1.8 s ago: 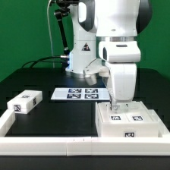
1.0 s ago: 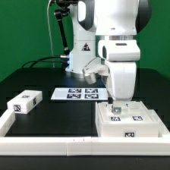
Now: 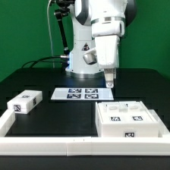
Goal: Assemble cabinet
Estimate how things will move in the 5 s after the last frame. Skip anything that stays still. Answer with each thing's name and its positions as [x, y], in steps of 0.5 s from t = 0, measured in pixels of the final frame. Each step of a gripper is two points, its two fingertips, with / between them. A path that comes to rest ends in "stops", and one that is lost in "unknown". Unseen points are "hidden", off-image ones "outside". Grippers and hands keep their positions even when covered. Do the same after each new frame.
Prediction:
white cabinet with two doors: [126, 122] [126, 122] [126, 122] [126, 122] [126, 122] [126, 122] [126, 121] [125, 120] [126, 115] [128, 110] [128, 109]
gripper: [110, 87]/[112, 86] [105, 88]/[117, 86] [99, 90]/[120, 87] [101, 96]/[129, 93] [102, 109]/[131, 105] [102, 118]/[131, 115] [108, 119]/[123, 117] [115, 118]/[116, 118] [119, 103]/[119, 103] [122, 80]/[122, 80] [122, 77]/[122, 77]

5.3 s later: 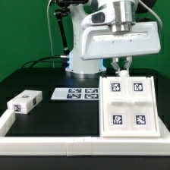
white cabinet with two doors: [129, 109] [126, 116] [125, 118] stops
gripper: [122, 75]/[123, 75] [125, 68]/[125, 68] [120, 69]/[130, 68] [106, 82]/[132, 79] [105, 86]/[132, 83] [106, 102]/[131, 99] [102, 112]/[128, 109] [102, 113]/[129, 110] [103, 112]/[130, 109] [104, 112]/[131, 109] [104, 112]/[123, 110]

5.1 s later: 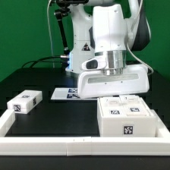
white cabinet with two doors: [126, 119] [124, 118] [123, 115] [123, 111] [121, 109] [124, 108] [125, 109] [128, 112] stops
gripper: [105, 112]/[123, 110] [108, 112]/[109, 112] [107, 103]/[107, 103] [113, 87]/[113, 87] [112, 87]/[112, 87] [117, 82]/[117, 82] [121, 77]/[121, 77] [126, 77]/[126, 77] [121, 80]/[130, 78] [74, 85]/[101, 81] [46, 85]/[74, 82]

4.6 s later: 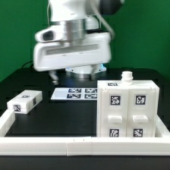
white rectangular cabinet top block: [25, 102] [25, 102] [25, 102] [25, 102] [25, 102] [25, 102] [25, 102] [24, 102] [33, 98] [55, 84] [77, 61]
gripper: [63, 85]/[91, 81] [46, 85]/[74, 82] [35, 87]/[62, 85] [20, 89]/[48, 88] [12, 91]/[39, 90] [8, 95]/[35, 94] [10, 101]/[36, 101] [15, 101]/[33, 102] [25, 99]/[43, 100] [59, 81]/[79, 80] [71, 58]/[93, 56]

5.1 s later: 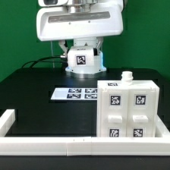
white rectangular cabinet top block: [81, 56] [95, 59] [109, 62] [113, 64] [127, 66] [130, 68] [132, 72] [131, 75] [131, 75] [128, 75] [126, 75]
gripper: [69, 59]/[91, 57] [72, 59]/[94, 57] [95, 64]/[119, 61] [96, 65]/[120, 62] [111, 70]/[135, 67] [115, 71]/[139, 68] [114, 77]/[139, 73] [110, 78]/[143, 73] [108, 72]/[144, 68] [103, 73]/[138, 71] [98, 76]/[134, 73]

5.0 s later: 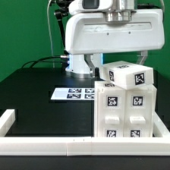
white cabinet with two doors: [125, 112] [125, 112] [125, 112] [125, 112] [124, 111] [126, 108] [127, 108] [130, 108] stops
white rectangular cabinet top block: [126, 75] [126, 75] [126, 75] [126, 75] [127, 74] [130, 71] [131, 71] [132, 70] [132, 69] [132, 69] [132, 71]
gripper: [98, 76]/[134, 73] [102, 79]/[137, 75] [107, 77]/[143, 73] [109, 76]/[136, 73] [110, 75]/[135, 72] [114, 72]/[139, 70] [114, 71]/[138, 69] [116, 71]/[141, 69] [116, 71]/[141, 69] [115, 67]/[149, 64] [116, 62]/[149, 60]

